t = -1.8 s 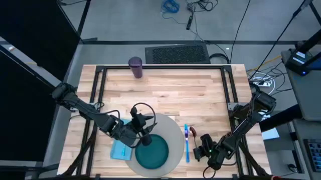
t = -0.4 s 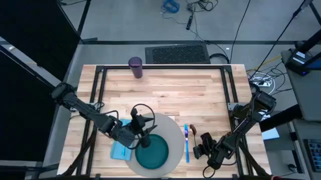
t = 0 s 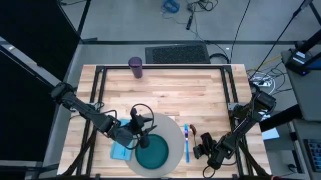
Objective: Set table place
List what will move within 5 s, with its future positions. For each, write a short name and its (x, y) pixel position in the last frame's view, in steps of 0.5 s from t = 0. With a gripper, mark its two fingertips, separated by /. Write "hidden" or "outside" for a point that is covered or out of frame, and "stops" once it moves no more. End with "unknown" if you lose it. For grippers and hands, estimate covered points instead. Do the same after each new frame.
right gripper: (196, 147)/(198, 147) (196, 147)/(198, 147) (196, 147)/(198, 147) (196, 147)/(198, 147) (196, 147)/(198, 147) (195, 148)/(198, 147) (195, 148)/(198, 147) (194, 149)/(199, 146) (193, 148)/(200, 144) (193, 146)/(200, 142) (194, 141)/(200, 137)

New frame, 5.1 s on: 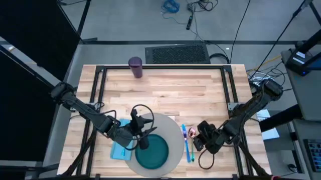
right gripper: (194, 141)/(200, 136) (191, 139)/(196, 135) (190, 139)/(195, 136) (189, 140)/(193, 137) (188, 141)/(192, 139) stops

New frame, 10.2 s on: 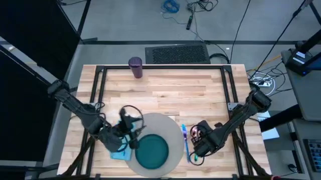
left gripper: (142, 118)/(146, 125) (135, 104)/(140, 109) (140, 114)/(145, 120) (137, 123)/(141, 127) (134, 125)/(138, 130) (134, 126)/(137, 130) (134, 127)/(136, 130) (132, 124)/(133, 126) stops
right gripper: (193, 140)/(195, 138) (185, 114)/(187, 112) (181, 121)/(183, 119) (177, 126)/(178, 123) (177, 125)/(177, 121) (177, 125)/(176, 120) (177, 125)/(176, 120) (177, 125)/(176, 120) (177, 124)/(177, 119) (179, 126)/(178, 121) (180, 131)/(180, 127)

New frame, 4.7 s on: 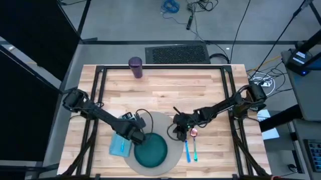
teal plate: (150, 150) (151, 150) (152, 149) (152, 148) (153, 148) (154, 148) (157, 146) stops
round gray placemat: (153, 143) (153, 143) (154, 143) (154, 142) (155, 142) (156, 142) (159, 140) stops
left gripper: (133, 125)/(134, 127) (133, 125)/(135, 127) (133, 125)/(135, 127) (133, 125)/(135, 127) (134, 125)/(135, 127) (134, 127)/(135, 129) (136, 126)/(138, 128) (136, 125)/(139, 128) (139, 119)/(143, 123) (144, 110)/(148, 116) (145, 109)/(149, 114)
right gripper: (180, 130)/(179, 125) (181, 132)/(180, 129) (181, 132)/(181, 129) (182, 130)/(181, 129) (182, 130)/(181, 128) (182, 130)/(182, 128) (186, 128)/(186, 126) (187, 128)/(186, 125) (189, 129)/(189, 125) (192, 133)/(194, 131) (194, 136)/(197, 134)

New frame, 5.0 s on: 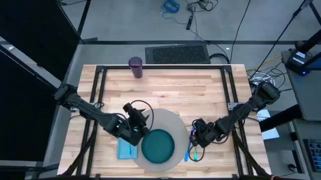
iridescent spoon: (196, 143) (196, 143) (196, 143) (196, 143) (196, 143) (203, 139) (206, 138) stops
right gripper: (194, 136)/(197, 134) (194, 137)/(196, 136) (193, 139)/(195, 137) (193, 140)/(195, 138) (192, 141)/(194, 140) (192, 142)/(202, 137) (194, 141)/(205, 136) (196, 139)/(206, 134) (196, 138)/(205, 134) (193, 137)/(200, 134) (188, 141)/(194, 138)

